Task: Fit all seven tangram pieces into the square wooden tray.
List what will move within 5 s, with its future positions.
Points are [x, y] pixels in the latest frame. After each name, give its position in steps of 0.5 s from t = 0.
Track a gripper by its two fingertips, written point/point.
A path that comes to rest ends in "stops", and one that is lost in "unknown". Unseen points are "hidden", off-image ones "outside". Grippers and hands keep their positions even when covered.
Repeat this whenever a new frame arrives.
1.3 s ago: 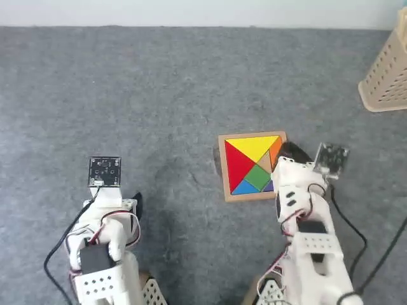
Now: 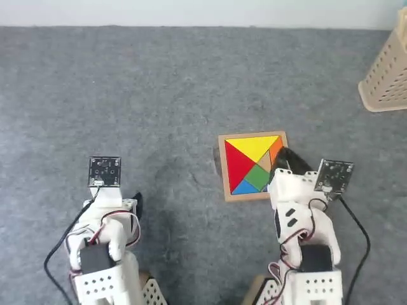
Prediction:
right gripper: [285, 147]/[281, 149] [301, 176]/[297, 177] [306, 205]/[301, 204] [302, 217]/[298, 216] [299, 219]/[294, 218] [296, 222]/[291, 220] stops

